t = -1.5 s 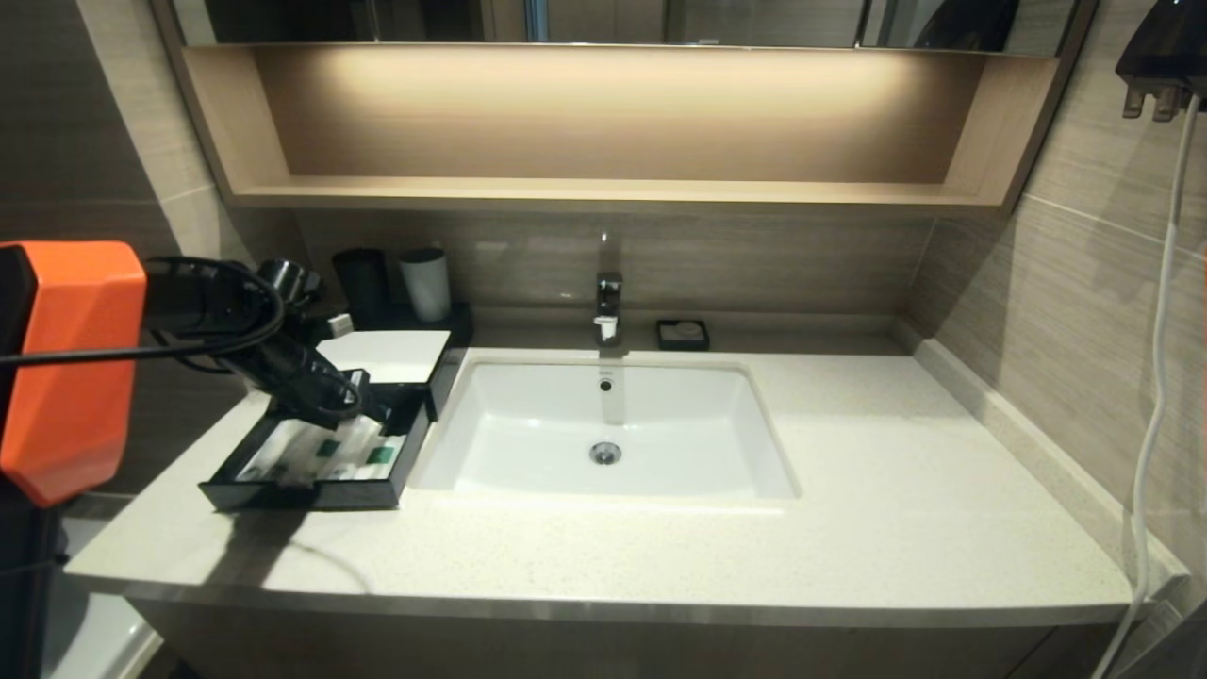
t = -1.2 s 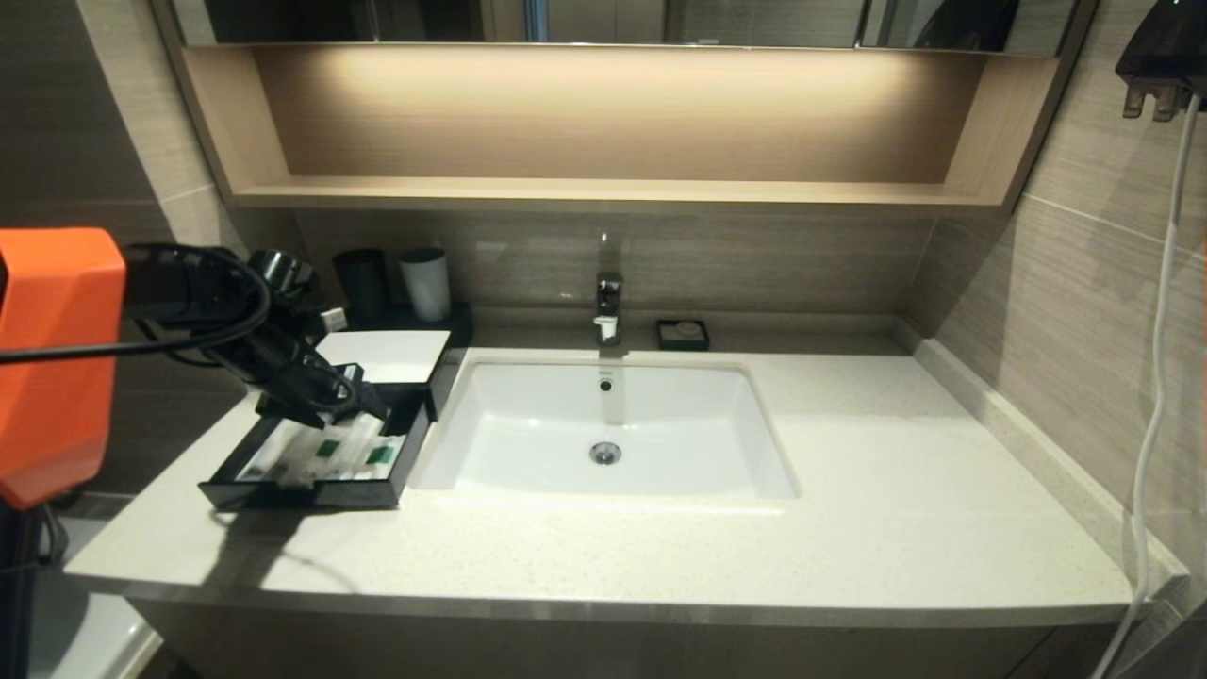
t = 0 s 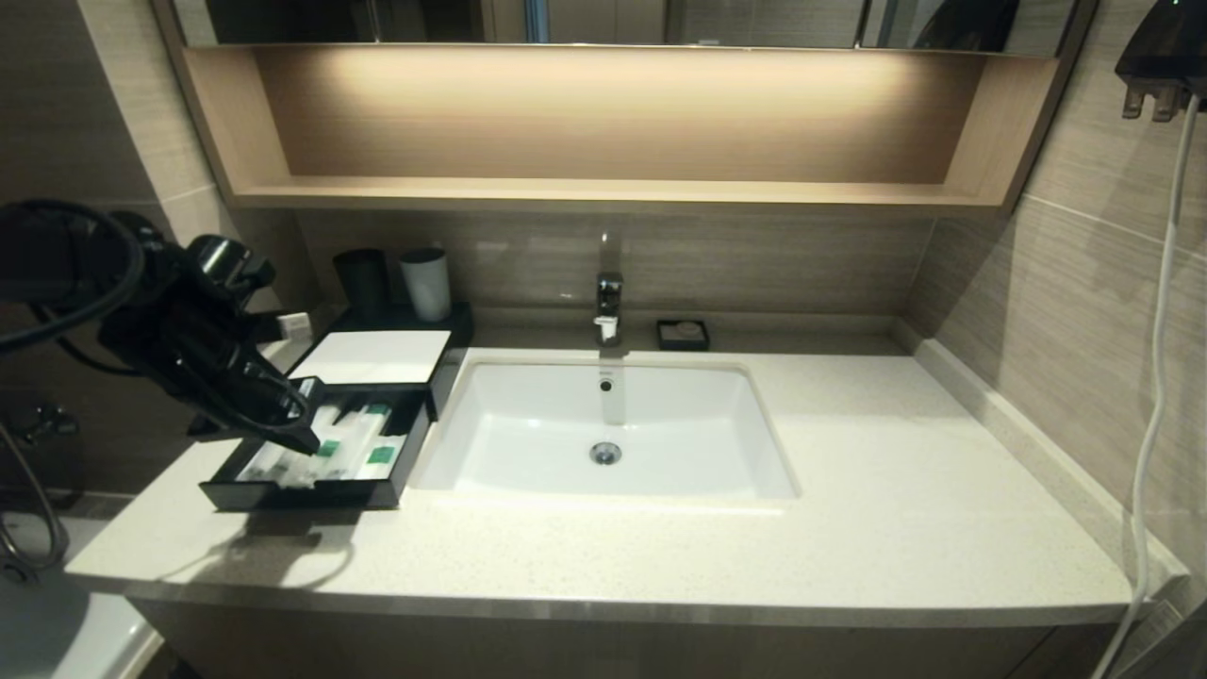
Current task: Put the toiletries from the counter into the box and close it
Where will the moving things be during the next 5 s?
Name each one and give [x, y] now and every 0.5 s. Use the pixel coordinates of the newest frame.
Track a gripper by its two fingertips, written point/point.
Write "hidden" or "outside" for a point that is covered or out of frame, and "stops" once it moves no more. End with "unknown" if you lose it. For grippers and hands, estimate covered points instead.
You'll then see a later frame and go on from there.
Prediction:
black box drawer: [321, 451] [321, 451] [321, 451] [321, 450] [322, 449] [327, 440] [336, 425] [343, 414] [350, 403] [355, 396] [359, 390]
long white toiletry packet: [353, 441] [353, 441] [353, 441] [354, 441] [356, 440] [360, 432] [368, 418] [373, 406] [378, 397] hidden hidden
robot's left gripper: [309, 450]/[311, 450] [309, 473]/[311, 473] [315, 485]/[318, 484] [311, 502]/[313, 502] [319, 493]/[322, 493] [330, 483]/[332, 483] [337, 465]/[339, 464] [346, 451]/[348, 450] [353, 437]/[355, 437] [358, 425]/[360, 425] [363, 417]/[365, 417]

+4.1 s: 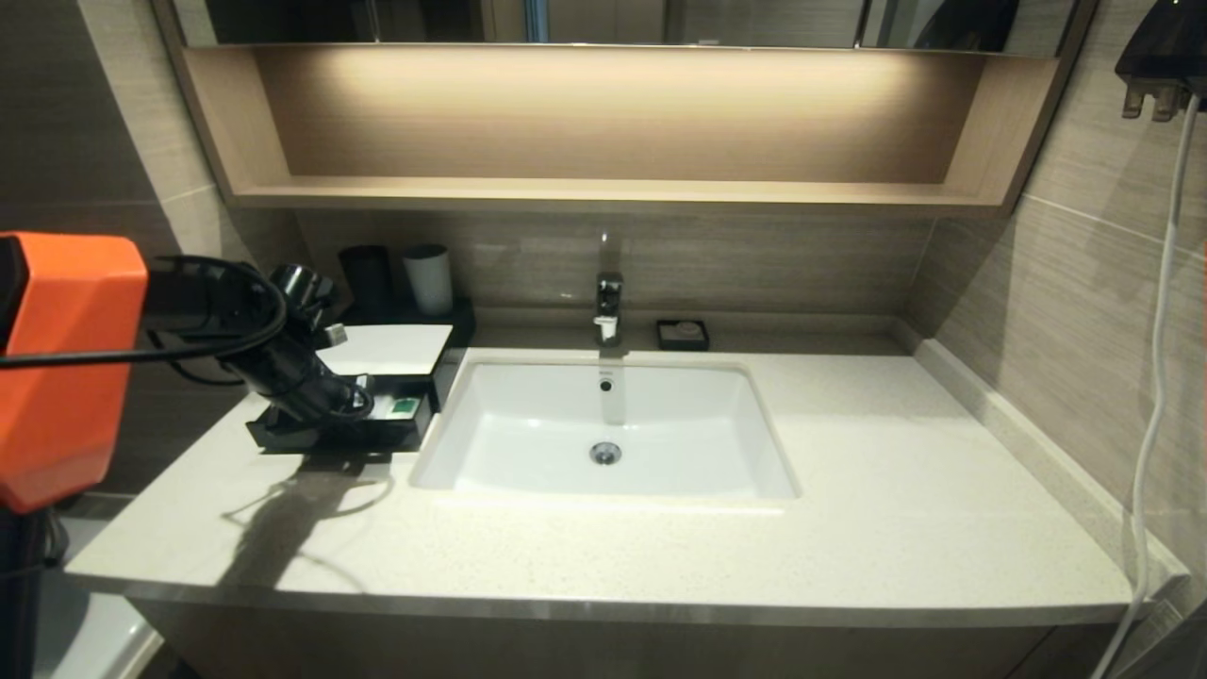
black box drawer: [351, 402] [355, 395] [360, 389] [364, 383] [367, 377] [369, 375] stops
robot's left gripper: [353, 435]/[355, 435] [359, 425]/[361, 425] [363, 416]/[365, 416] [366, 408]/[368, 407] [367, 403]/[369, 403] [368, 400]/[370, 399] [370, 397]/[372, 397] [371, 395]/[373, 394] [372, 392]/[374, 391] [366, 401]/[368, 400] [343, 400]/[345, 400]

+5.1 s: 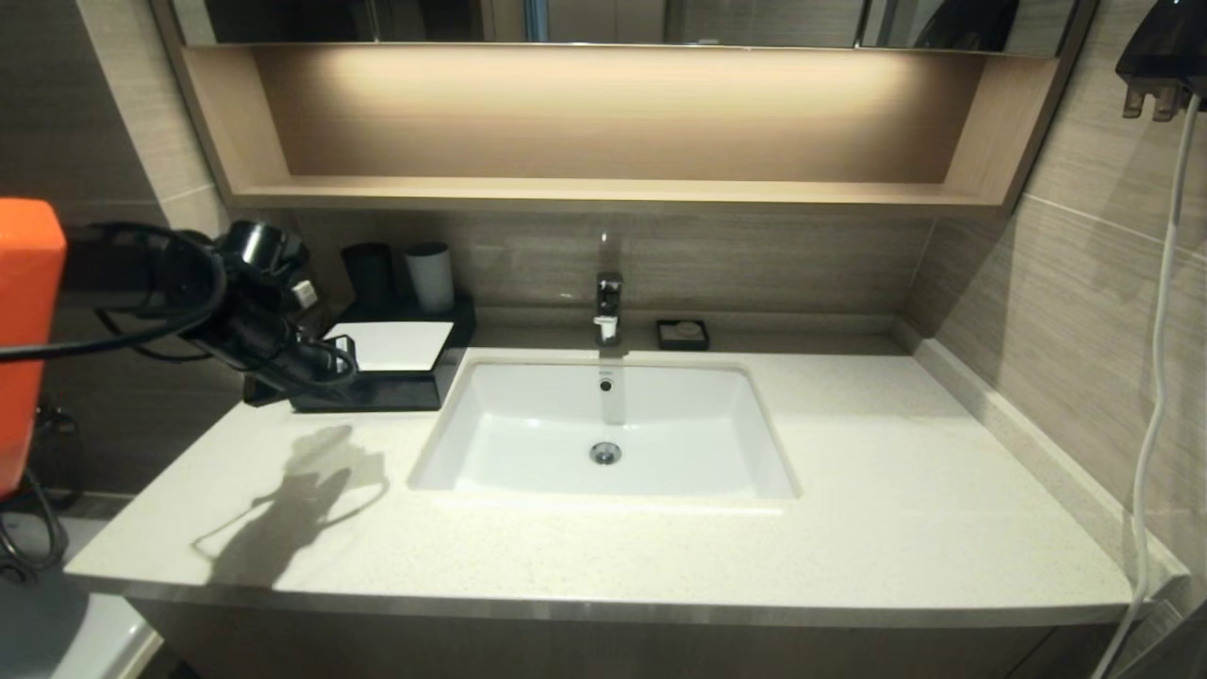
robot's left gripper: [339, 397]/[341, 397] [294, 371]/[296, 371] [236, 354]/[239, 354] [162, 359]/[165, 359] [46, 400]/[50, 400] outside outside outside outside outside outside

